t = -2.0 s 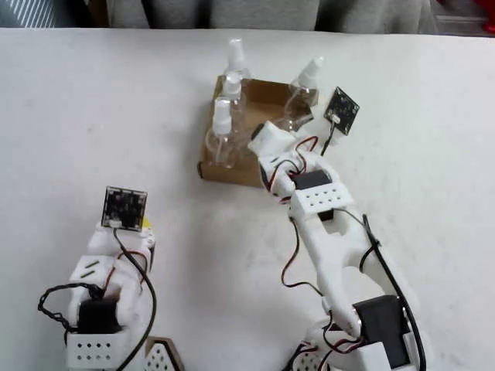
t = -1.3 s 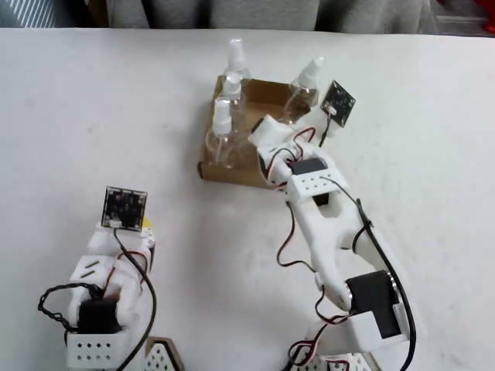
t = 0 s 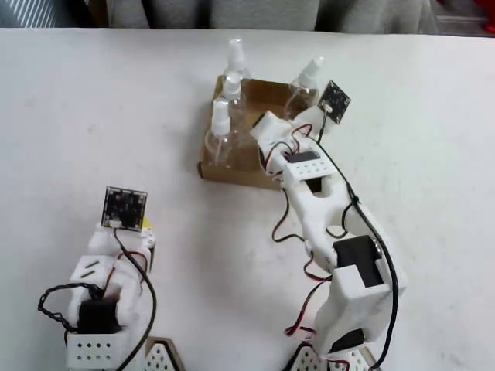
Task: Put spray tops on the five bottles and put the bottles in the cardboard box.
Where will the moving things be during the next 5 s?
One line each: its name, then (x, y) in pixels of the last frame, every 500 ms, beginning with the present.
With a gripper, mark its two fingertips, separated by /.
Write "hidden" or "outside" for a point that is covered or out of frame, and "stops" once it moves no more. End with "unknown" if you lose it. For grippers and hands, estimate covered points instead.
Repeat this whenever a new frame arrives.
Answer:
clear plastic bottle: (271, 136) (266, 137) (271, 133) (282, 126) (284, 125) (289, 127) (295, 130) (327, 143) (360, 161) hidden hidden
clear spray bottle with white top: (302, 92) (288, 82) (292, 81) (298, 85) (299, 86) stops
right gripper: (261, 120)/(283, 150) (259, 117)/(282, 148) (266, 115)/(288, 145) (273, 111)/(294, 140) (275, 111)/(296, 140) (280, 112)/(301, 141) (286, 114)/(307, 144) (319, 128)/(339, 159) (373, 181)/(400, 201) (408, 242)/(448, 241) (416, 256)/(457, 253)

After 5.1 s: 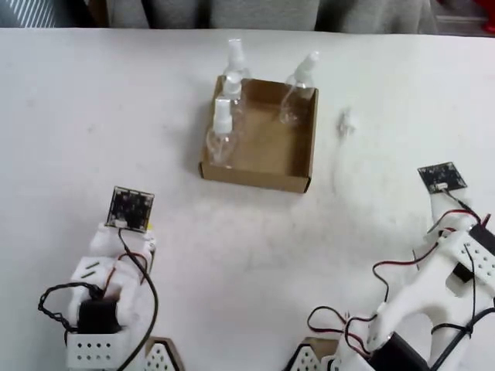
white spray top with tube: (343, 144) (343, 144) (343, 144) (343, 144) (346, 144) (350, 145) hidden (374, 201) (308, 268) (308, 275) (309, 276)
left gripper: (141, 220)/(147, 221) (141, 220)/(147, 221) (141, 220)/(147, 221) (141, 220)/(147, 221) (141, 220)/(147, 221) (141, 220)/(147, 221) (141, 220)/(147, 221) (141, 220)/(147, 221) (141, 220)/(147, 221) (155, 221)/(161, 223) (184, 221)/(190, 223)
right gripper: (418, 259)/(459, 255) (384, 202)/(421, 202) (356, 150)/(387, 152) (343, 124)/(367, 124) (343, 124)/(361, 125) (358, 128)/(371, 129) (384, 134)/(398, 138) (369, 177)/(384, 181) (295, 247)/(310, 242) (299, 250)/(321, 244) (337, 238)/(360, 234)

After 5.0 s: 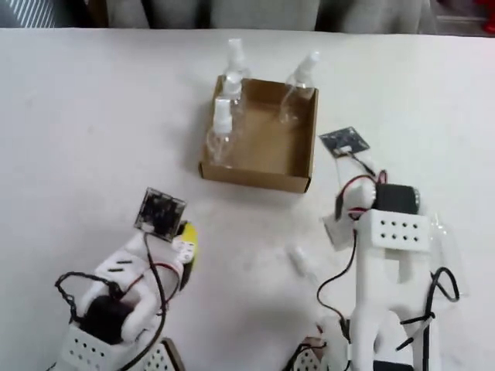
white spray top with tube: (309, 276) (309, 276) (309, 276) (308, 277) (303, 278) (273, 282) (267, 282) (267, 282) (264, 279) (259, 276) (246, 275)
left gripper: (184, 221)/(190, 223) (259, 252)/(282, 255) (292, 270)/(341, 273) (294, 267)/(338, 266) (298, 264)/(322, 266) (275, 258)/(286, 259) (261, 258)/(287, 260) (254, 246)/(283, 246) (259, 245)/(279, 246) (262, 244)/(275, 246) (254, 243)/(267, 245)
right gripper: (337, 238)/(360, 234) (385, 241)/(405, 239) (410, 243)/(428, 241) (409, 244)/(428, 242) (407, 246)/(427, 243) (401, 251)/(425, 248) (401, 251)/(425, 248) (401, 251)/(425, 248) (404, 251)/(428, 248) (409, 249)/(436, 247) (422, 242)/(458, 242)

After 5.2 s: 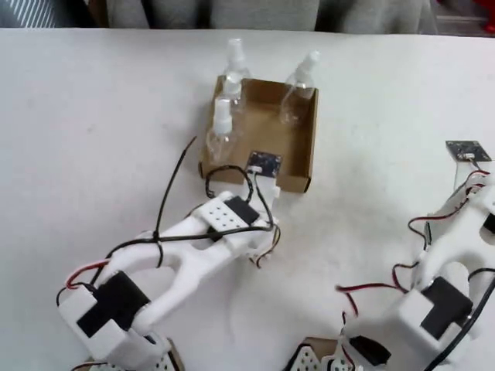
clear plastic bottle: hidden hidden hidden (329, 202) (293, 207) (252, 217) (233, 223) (221, 227) stops
white spray top with tube: (241, 274) (241, 274) (236, 267) (209, 220) (171, 148) (145, 97) (158, 91) (178, 101) (186, 117) (197, 126) (193, 126)
left gripper: (251, 242)/(264, 245) (251, 242)/(264, 245) (244, 232)/(257, 235) (215, 185)/(231, 188) (160, 111)/(185, 109) (119, 61)/(153, 55) (135, 54)/(170, 50) (161, 62)/(194, 60) (172, 76)/(203, 75) (185, 84)/(217, 86) (180, 84)/(212, 86)
right gripper: (427, 239)/(466, 240) (410, 237)/(453, 239) (396, 222)/(439, 222) (340, 199)/(382, 197) (267, 199)/(308, 188) (222, 211)/(259, 192) (206, 221)/(236, 199) (196, 230)/(223, 206) stops

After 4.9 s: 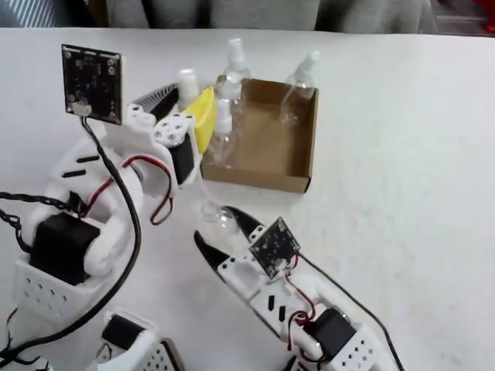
clear plastic bottle: (221, 227) (221, 227) (221, 227) (221, 227) (221, 227) (221, 227) (221, 227) (221, 227) (224, 225) (230, 222) (236, 220)
white spray top with tube: (193, 125) (193, 128) (191, 125) (189, 126) (193, 140) (202, 161) (205, 180) (208, 199) (208, 198) (216, 198) (223, 200)
left gripper: (179, 83)/(212, 86) (182, 85)/(213, 89) (178, 84)/(211, 86) (175, 87)/(208, 88) (180, 104)/(209, 106) (189, 131)/(216, 133) (191, 155)/(219, 157) (193, 179)/(221, 180) (191, 179)/(220, 178) (198, 179)/(228, 179) (206, 181)/(236, 182)
right gripper: (196, 230)/(223, 206) (196, 230)/(223, 206) (196, 230)/(223, 206) (196, 230)/(223, 206) (195, 231)/(223, 206) (195, 231)/(223, 207) (195, 232)/(223, 207) (195, 232)/(223, 208) (199, 229)/(227, 205) (206, 225)/(234, 202) (212, 222)/(240, 200)

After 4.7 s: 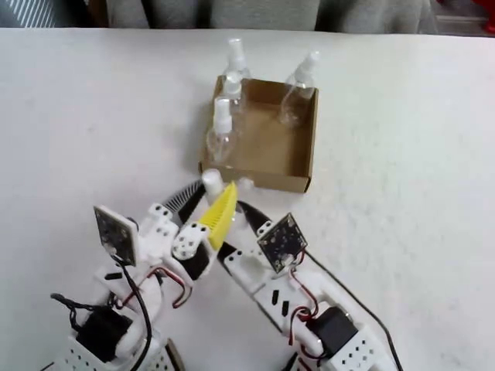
clear plastic bottle: (233, 221) (238, 220) (242, 220) (245, 220) (251, 219) (252, 217) (252, 215) (256, 211) (262, 207) (269, 199) (292, 174)
white spray top with tube: (220, 199) (225, 200) (229, 201) (233, 200) (243, 198) (244, 195) (245, 192) (249, 188) (255, 183) (263, 177) (298, 158)
left gripper: (203, 180)/(234, 181) (207, 181)/(238, 183) (212, 182)/(243, 184) (216, 181)/(247, 183) (230, 177)/(258, 184) (231, 178)/(270, 196) (231, 180)/(282, 208) (224, 182)/(271, 209) (217, 184)/(255, 207) (200, 185)/(211, 195) (159, 192)/(165, 194)
right gripper: (209, 224)/(237, 201) (214, 221)/(242, 199) (218, 221)/(246, 201) (221, 221)/(249, 201) (228, 218)/(257, 199) (228, 215)/(258, 196) (227, 212)/(258, 193) (231, 208)/(263, 190) (236, 203)/(269, 187) (243, 196)/(278, 181) (269, 157)/(311, 148)

